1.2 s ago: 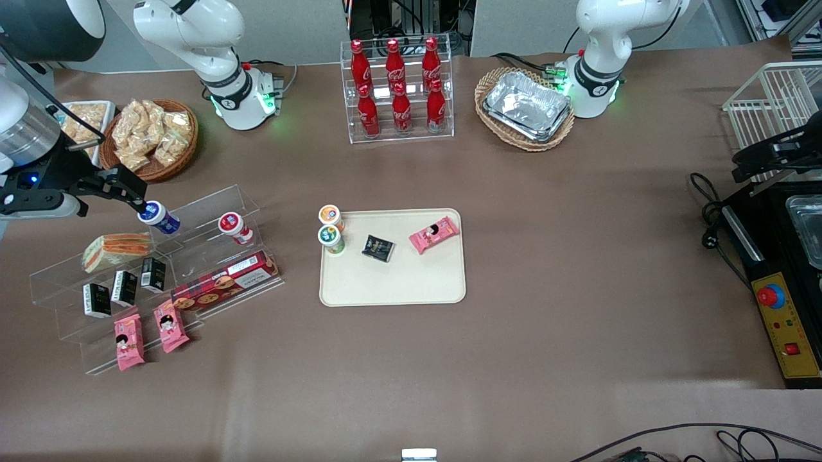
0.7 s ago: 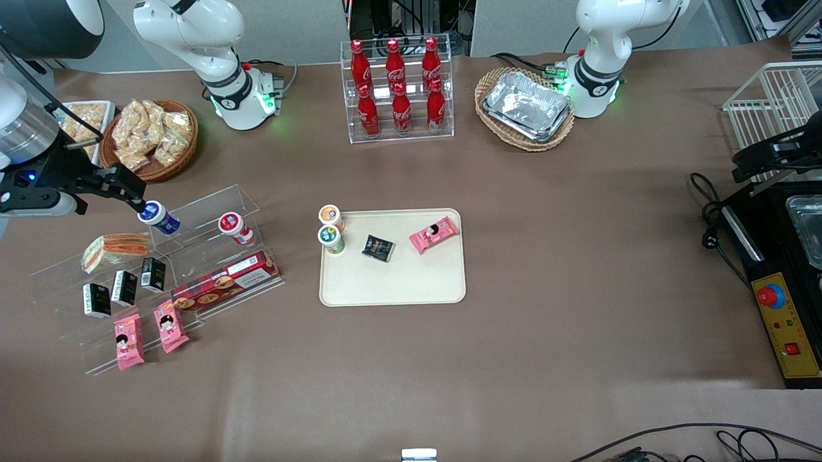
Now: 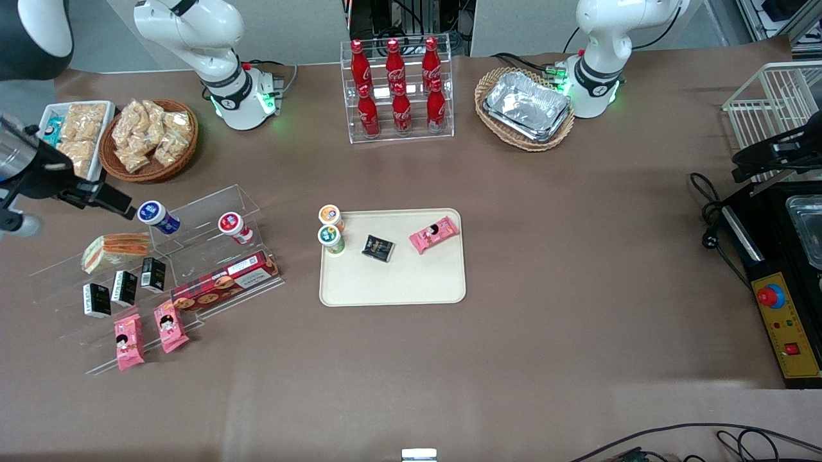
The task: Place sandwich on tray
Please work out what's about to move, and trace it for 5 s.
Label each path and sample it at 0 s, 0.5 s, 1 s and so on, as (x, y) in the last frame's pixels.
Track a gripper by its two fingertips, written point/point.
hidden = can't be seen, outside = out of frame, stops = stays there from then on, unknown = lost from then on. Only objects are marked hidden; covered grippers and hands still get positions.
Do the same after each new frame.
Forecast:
wrapped sandwich: (117, 250) (117, 250) (117, 250) (117, 250) (117, 250) (116, 250) (108, 249) (80, 232) (180, 223) (302, 226) (373, 252)
gripper: (88, 203)/(131, 214) (72, 198)/(98, 230) (62, 218)/(72, 257) (83, 233)/(87, 271) (99, 238)/(103, 274) (114, 246)/(116, 270) (105, 247)/(106, 262) (72, 226)/(73, 239) (184, 215)/(184, 225) (313, 221)/(313, 231) (377, 250)/(377, 258)

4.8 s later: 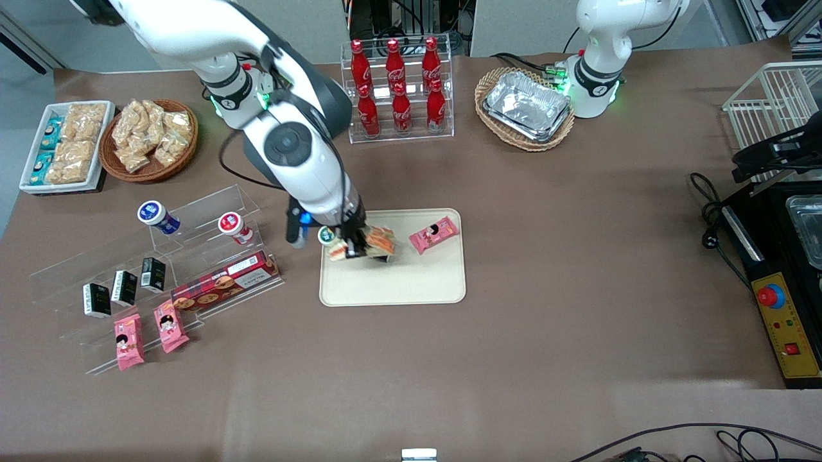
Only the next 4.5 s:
wrapped sandwich: (365, 243) (382, 269) (383, 284) (384, 287) stops
gripper: (368, 240)/(368, 249) (387, 270)/(386, 278) (384, 284)/(383, 292) (388, 283)/(388, 290) (382, 281)/(380, 308) (348, 254)/(347, 292) (231, 240)/(248, 276) (120, 247)/(157, 263) (73, 233)/(121, 234) (52, 194)/(101, 190)

